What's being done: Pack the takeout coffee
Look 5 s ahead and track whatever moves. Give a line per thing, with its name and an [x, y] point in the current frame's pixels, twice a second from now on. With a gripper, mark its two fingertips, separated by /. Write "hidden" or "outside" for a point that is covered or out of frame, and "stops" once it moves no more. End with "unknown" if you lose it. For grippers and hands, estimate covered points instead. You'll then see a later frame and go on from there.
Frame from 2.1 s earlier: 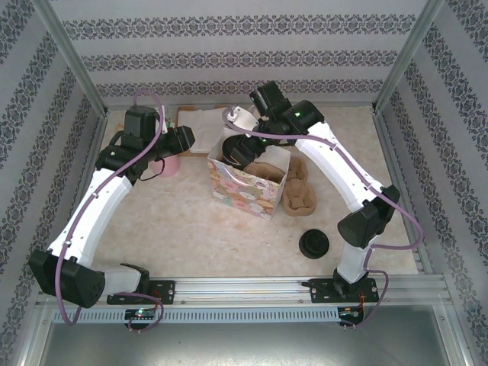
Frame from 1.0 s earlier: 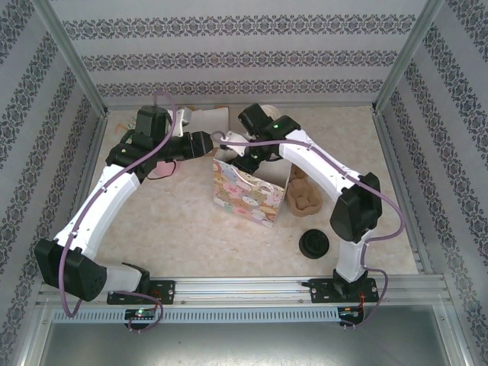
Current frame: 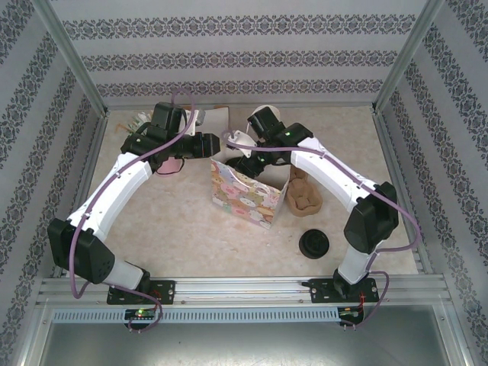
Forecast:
patterned paper bag: [249, 183] [252, 184] [251, 185] [249, 185] [248, 187] [247, 189] [245, 191] [245, 194] [244, 195] [244, 194] [246, 190]
robot's left gripper: [210, 147]/[220, 146] [212, 146]/[219, 145] [213, 145]/[219, 144] [212, 146]/[218, 145] [212, 148]/[218, 147] [210, 149]/[216, 147] [210, 150]/[216, 148] [208, 151]/[216, 150] [196, 151]/[208, 149] [192, 166]/[203, 164] [193, 173]/[204, 171]
robot's right gripper: [236, 175]/[244, 163] [235, 184]/[243, 172] [234, 187]/[241, 175] [232, 188]/[239, 177] [230, 190]/[237, 178] [230, 189]/[237, 178] [230, 190]/[238, 179] [228, 198]/[235, 186] [228, 199]/[236, 187] [228, 195]/[238, 183] [227, 177]/[240, 168]

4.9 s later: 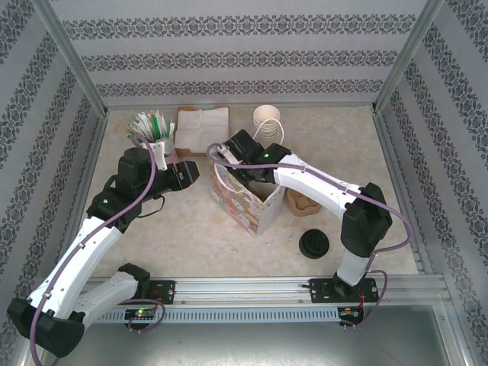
robot's left gripper: [188, 170]/[199, 167] [211, 174]/[221, 173] [208, 172]/[219, 170] [206, 170]/[217, 168] [205, 170]/[216, 168] [205, 170]/[216, 167] [204, 168]/[216, 166] [203, 168]/[215, 166] [203, 170]/[215, 167] [196, 166]/[209, 164] [174, 137]/[192, 137]
robot's right gripper: [229, 181]/[241, 171] [227, 180]/[240, 172] [225, 186]/[238, 178] [223, 185]/[237, 177] [222, 187]/[241, 176] [219, 181]/[242, 170] [224, 176]/[246, 167] [224, 162]/[245, 156] [229, 165]/[247, 160] [234, 161]/[252, 156] [243, 141]/[262, 134]

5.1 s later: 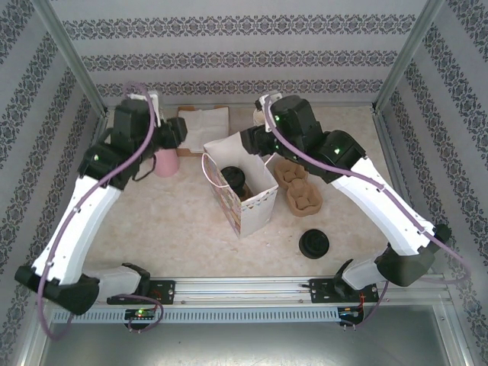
brown wrapped straw: hidden [140, 141] [140, 141] [140, 141] [139, 131] [168, 111] [204, 88] [230, 134] [242, 180] [240, 192] [240, 192]
robot's left gripper: [164, 126]/[181, 125] [103, 125]/[113, 117] [110, 128]/[117, 120] [116, 125]/[121, 119] [119, 121]/[120, 120] [103, 86]/[103, 85] [180, 61]/[180, 62] [241, 118]/[241, 118] [236, 118]/[252, 129] [168, 74]/[178, 73] [198, 97]/[205, 94]
robot's right gripper: [246, 133]/[266, 127] [263, 130]/[280, 126] [275, 138]/[292, 134] [276, 141]/[293, 138] [276, 142]/[293, 139] [279, 142]/[297, 139] [287, 142]/[306, 139] [295, 140]/[315, 137] [294, 140]/[315, 138] [293, 141]/[314, 138] [290, 142]/[310, 140]

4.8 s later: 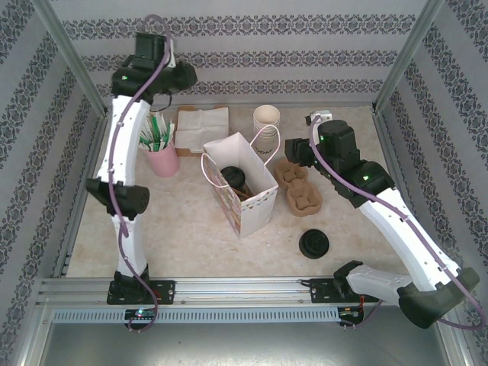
white paper napkin: [202, 129] [202, 129] [202, 129] [202, 129] [202, 129] [202, 129] [198, 83] [211, 91] [222, 116] [235, 135] [239, 139]
robot's left gripper: [185, 79]/[192, 76] [203, 106]/[210, 104] [204, 128]/[213, 127] [198, 135]/[207, 134] [198, 138]/[205, 137] [202, 137]/[203, 137] [192, 85]/[193, 85] [199, 93]/[200, 93] [194, 117]/[194, 117] [221, 140]/[222, 141] [236, 152]/[236, 153]
robot's right gripper: [291, 142]/[311, 139] [286, 144]/[306, 142] [285, 144]/[305, 142] [283, 147]/[302, 145] [283, 148]/[302, 146] [283, 148]/[302, 146] [283, 147]/[302, 146] [284, 144]/[303, 142] [260, 167]/[277, 140] [237, 163]/[251, 129] [230, 153]/[245, 123]

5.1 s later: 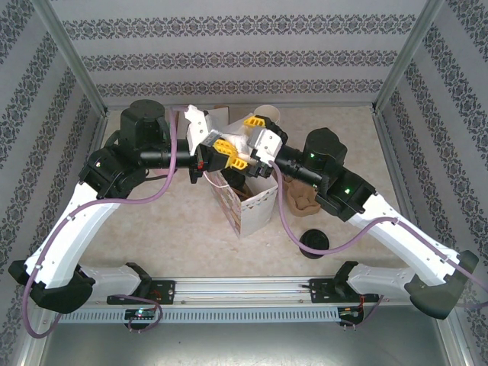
white paper napkin: [239, 139] [233, 135] [235, 143] [240, 156] [238, 162] [238, 176] [245, 186] stops
robot's left gripper: [237, 153]/[237, 154] [238, 150]/[240, 154] [201, 127]/[220, 142] [186, 127]/[208, 132] [188, 129]/[209, 133] [193, 136]/[212, 138] [165, 127]/[181, 125] [119, 166]/[140, 155] [112, 186]/[138, 173] [121, 179]/[148, 172] [126, 176]/[153, 172]
robot's right gripper: [229, 154]/[243, 125] [233, 148]/[235, 143] [246, 145]/[246, 144] [241, 152]/[242, 151] [231, 157]/[240, 152] [237, 154]/[250, 147] [249, 149]/[258, 144] [333, 127]/[351, 129] [332, 164]/[355, 168] [325, 165]/[350, 168] [317, 164]/[343, 165]

